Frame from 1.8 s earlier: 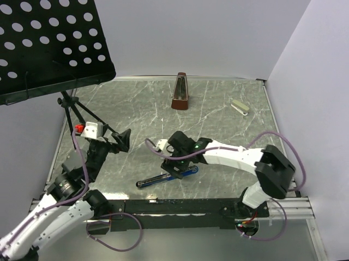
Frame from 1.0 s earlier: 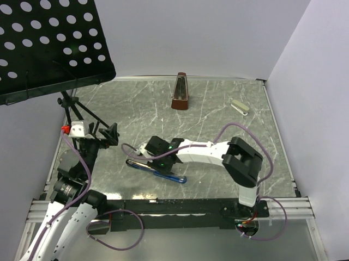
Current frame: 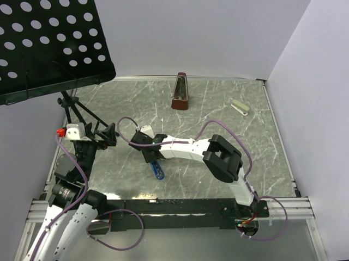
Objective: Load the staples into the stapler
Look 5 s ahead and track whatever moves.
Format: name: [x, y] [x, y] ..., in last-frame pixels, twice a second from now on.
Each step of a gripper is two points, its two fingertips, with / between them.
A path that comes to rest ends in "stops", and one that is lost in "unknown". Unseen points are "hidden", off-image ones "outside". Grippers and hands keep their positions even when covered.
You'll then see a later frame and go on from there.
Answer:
small grey staple tray: [167, 156] [167, 156] [167, 156] [167, 156] [167, 156] [169, 155] [172, 155] [175, 154] stops
robot's right gripper: [151, 158]/[154, 156] [147, 155]/[155, 151] [151, 144]/[165, 138] [155, 150]/[168, 143] [158, 153]/[172, 145] [163, 155]/[176, 147] [170, 156]/[183, 147] [173, 150]/[176, 148] [174, 156]/[177, 154] stops

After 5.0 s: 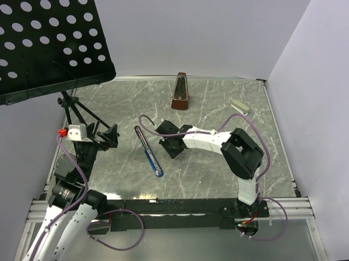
robot's right gripper: [172, 156]/[175, 154] [174, 155]/[175, 154] [166, 152]/[167, 151] [152, 153]/[154, 152] [151, 156]/[152, 155] [151, 157]/[152, 156] [151, 157]/[152, 156] [150, 158]/[153, 156] [151, 158]/[155, 156] [148, 156]/[156, 151] [151, 149]/[159, 145]

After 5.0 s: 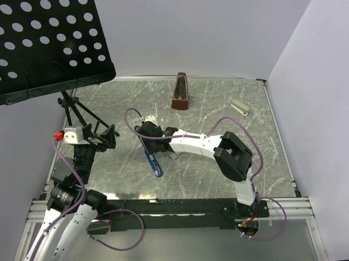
robot's right gripper: [151, 149]/[159, 145] [149, 151]/[158, 147] [151, 153]/[159, 148] [151, 155]/[160, 150] [152, 157]/[161, 152] [156, 162]/[164, 156] [153, 153]/[162, 148] [152, 154]/[161, 148] [151, 155]/[160, 149] [153, 157]/[162, 152] [155, 161]/[164, 155]

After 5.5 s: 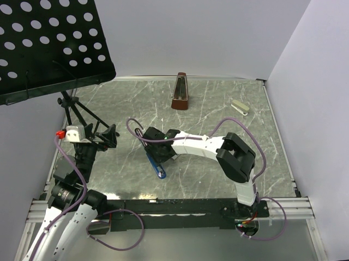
blue stapler: [151, 153] [152, 155] [153, 156] [154, 155] [154, 154] [154, 154] [158, 155] [162, 157] stops
robot's left gripper: [92, 123]/[114, 124] [93, 123]/[114, 124] [93, 123]/[115, 124] [97, 123]/[118, 123] [99, 124]/[119, 123] [98, 124]/[118, 122] [100, 125]/[120, 122] [121, 142]/[134, 135] [130, 144]/[140, 136] [135, 149]/[143, 142] [139, 140]/[142, 139]
robot's right gripper: [158, 164]/[167, 159] [163, 167]/[172, 160] [157, 174]/[166, 165] [170, 171]/[177, 164] [158, 160]/[166, 150] [149, 156]/[155, 148] [153, 154]/[156, 151] [161, 158]/[163, 155] [157, 157]/[159, 153] stops

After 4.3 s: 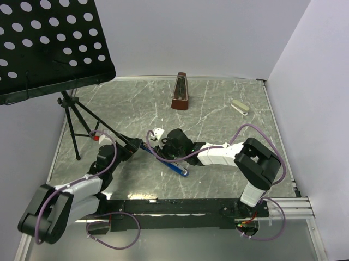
robot's left gripper: [132, 147]/[141, 140] [138, 144]/[143, 140] [139, 139]/[142, 138] [138, 139]/[142, 138] [135, 139]/[139, 138] [137, 138]/[141, 138] [153, 141]/[159, 143] [160, 149]/[169, 153] [160, 154]/[172, 161] [159, 159]/[176, 169] [139, 145]/[156, 148]
robot's right gripper: [157, 157]/[159, 153] [156, 158]/[158, 154] [154, 159]/[157, 155] [164, 163]/[170, 154] [174, 168]/[178, 163] [175, 166]/[175, 166] [174, 166]/[175, 166] [174, 166]/[175, 165] [174, 167]/[175, 165] [174, 166]/[175, 165] [177, 166]/[181, 161]

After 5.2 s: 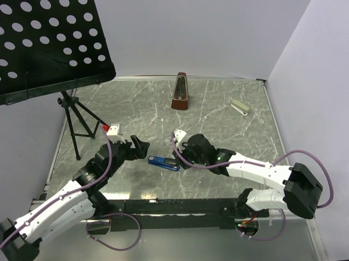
blue stapler: [164, 164] [161, 163] [159, 163] [159, 163] [158, 163] [164, 151] [197, 119] [211, 119] stops
robot's left gripper: [132, 143]/[148, 143] [114, 129]/[133, 130] [103, 129]/[124, 129] [96, 130]/[116, 129] stops
robot's right gripper: [175, 161]/[179, 156] [173, 166]/[176, 162] [169, 165]/[171, 162] [158, 162]/[166, 150] [161, 170]/[168, 159] [161, 162]/[164, 158] [197, 121]/[202, 119] [213, 122]/[218, 121] [211, 119]/[221, 116] [240, 103]/[255, 104] [237, 103]/[251, 103]

